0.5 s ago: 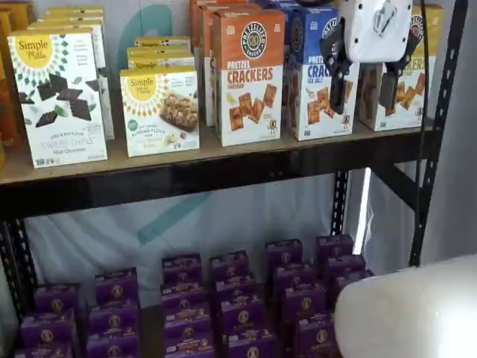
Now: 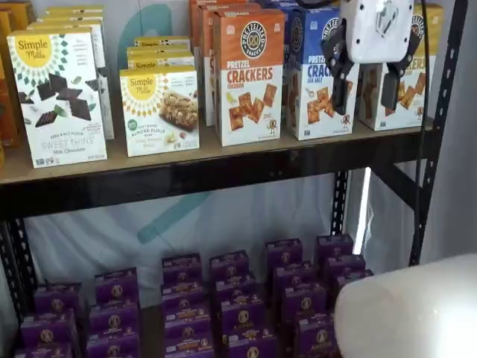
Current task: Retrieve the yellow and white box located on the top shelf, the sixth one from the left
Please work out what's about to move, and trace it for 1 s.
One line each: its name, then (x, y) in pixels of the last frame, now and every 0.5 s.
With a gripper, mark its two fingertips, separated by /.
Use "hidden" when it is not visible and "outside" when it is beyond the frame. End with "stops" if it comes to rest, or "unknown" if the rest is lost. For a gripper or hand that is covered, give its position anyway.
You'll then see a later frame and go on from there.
white robot gripper with black fingers: (340, 113)/(389, 109) (348, 103)/(394, 92) (368, 78)/(411, 69)

